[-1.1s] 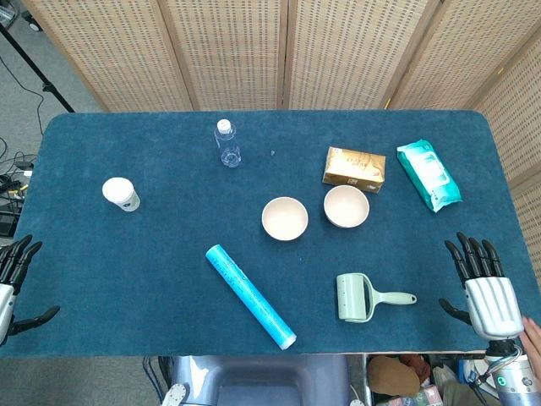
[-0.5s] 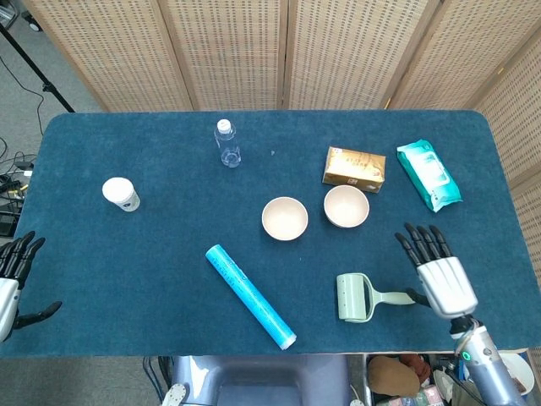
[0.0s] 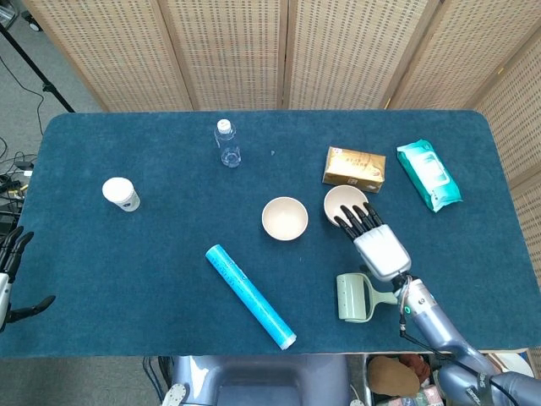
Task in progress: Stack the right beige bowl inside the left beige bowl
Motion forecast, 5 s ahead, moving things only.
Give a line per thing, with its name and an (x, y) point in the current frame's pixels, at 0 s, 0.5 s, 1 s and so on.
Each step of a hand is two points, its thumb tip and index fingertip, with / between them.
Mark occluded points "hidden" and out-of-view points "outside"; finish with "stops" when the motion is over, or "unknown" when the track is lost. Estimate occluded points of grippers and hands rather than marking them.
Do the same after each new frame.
beige bowl: (347, 206) (347, 206) (347, 206) (346, 206) (338, 204) (307, 208) (277, 213) (279, 214) (282, 216) stops
right robot hand: (361, 267)/(335, 217) (357, 250)/(336, 200) (356, 238)/(345, 209) (358, 229)/(350, 210) (350, 229)/(342, 210) (321, 233)/(312, 216) (291, 238)/(280, 221) (292, 239)/(281, 221) (296, 243)/(283, 219) (300, 251)/(279, 213) (302, 264)/(281, 231)

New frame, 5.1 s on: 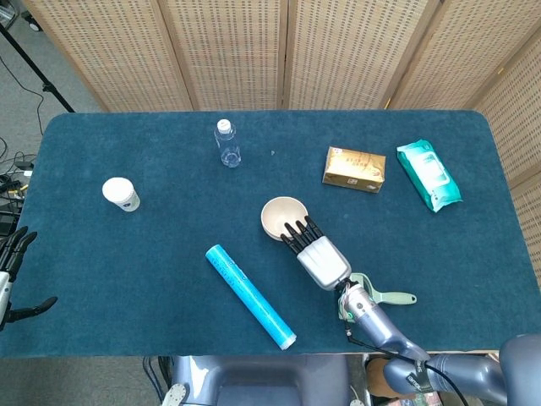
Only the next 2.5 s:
right robot hand: (303, 266)/(281, 235) (303, 266)/(283, 233) (302, 266)/(281, 233) (307, 261)/(286, 225) (347, 254)/(331, 207) (396, 251)/(388, 196)

